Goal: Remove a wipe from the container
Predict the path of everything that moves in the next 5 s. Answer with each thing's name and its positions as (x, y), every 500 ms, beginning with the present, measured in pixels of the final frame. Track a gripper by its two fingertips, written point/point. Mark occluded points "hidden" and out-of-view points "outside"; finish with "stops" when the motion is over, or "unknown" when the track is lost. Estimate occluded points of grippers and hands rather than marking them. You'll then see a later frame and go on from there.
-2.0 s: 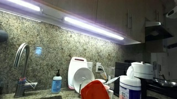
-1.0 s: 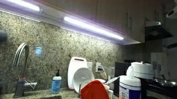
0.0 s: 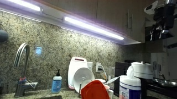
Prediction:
white wipe: (130, 72) (130, 72) (130, 72) (130, 72) (130, 73) (129, 73) (129, 73) (128, 74) stops
gripper: (153, 41)/(162, 39) (144, 53)/(152, 54) (140, 56)/(147, 58) (132, 60)/(141, 63) (131, 67)/(139, 72) (128, 68)/(135, 72) (128, 70)/(132, 73) (128, 71)/(129, 72) (127, 68)/(132, 71) (121, 71)/(130, 74) (120, 74)/(129, 77)

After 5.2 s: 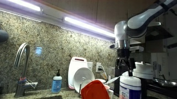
white wipe: (127, 75) (127, 75) (127, 75) (128, 75) (128, 74) (124, 68) (122, 59) (121, 50) (119, 47) (116, 33) (112, 24)
gripper: (121, 73)/(131, 76) (124, 72)/(133, 74) (124, 72)/(133, 75) (126, 75)/(132, 77) (127, 74)/(127, 74) (125, 65)/(125, 65) (122, 50)/(122, 50) (124, 47)/(124, 47) (121, 43)/(121, 43) (120, 29)/(120, 29) (115, 21)/(115, 21)

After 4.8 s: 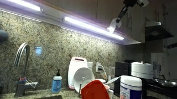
white wipe: (114, 25) (110, 22) (108, 23) (110, 24) (111, 26) (117, 29) (121, 31) (120, 29) (115, 22) (108, 19) (103, 15)
gripper: (117, 23)/(117, 23) (111, 19)/(111, 19) (108, 19)/(108, 19) (108, 19)/(108, 19) (111, 22)/(111, 23) (118, 27)/(118, 27) (122, 30)/(122, 30) (121, 26)/(121, 26) (116, 18)/(116, 18) (109, 15)/(109, 15) (103, 12)/(103, 12)

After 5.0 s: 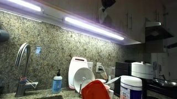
white wipe: (103, 15) (106, 19) (107, 22) (107, 25) (108, 28) (109, 34) (110, 39) (110, 47) (109, 62) (116, 63) (119, 63)
gripper: (103, 12)/(103, 12) (107, 17)/(106, 17) (111, 21)/(111, 21) (110, 25)/(110, 25) (108, 23)/(108, 23) (105, 20)/(105, 20) (111, 36)/(111, 36) (110, 37)/(110, 37) (109, 55)/(109, 55) (115, 59)/(115, 59) (119, 56)/(119, 56)

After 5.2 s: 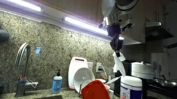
white wipe: (119, 63) (108, 59) (89, 53) (73, 53) (77, 57) (92, 60) (102, 60) (89, 52) (78, 48) (80, 58) (78, 59)
gripper: (118, 57)/(118, 57) (109, 51)/(109, 51) (90, 44)/(90, 44) (76, 45)/(76, 46) (75, 47)/(80, 50) (85, 50)/(94, 53) (92, 50)/(106, 50) (79, 44)/(90, 45) (74, 38)/(80, 40) (76, 49)/(83, 52) (73, 47)/(80, 50)

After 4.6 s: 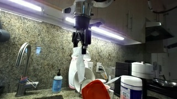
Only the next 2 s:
white wipe: (80, 61) (78, 58) (85, 70) (93, 84) (99, 94)
gripper: (76, 51)/(83, 54) (73, 47)/(81, 50) (79, 58)/(88, 61) (91, 67)/(99, 70) (103, 69)/(110, 70)

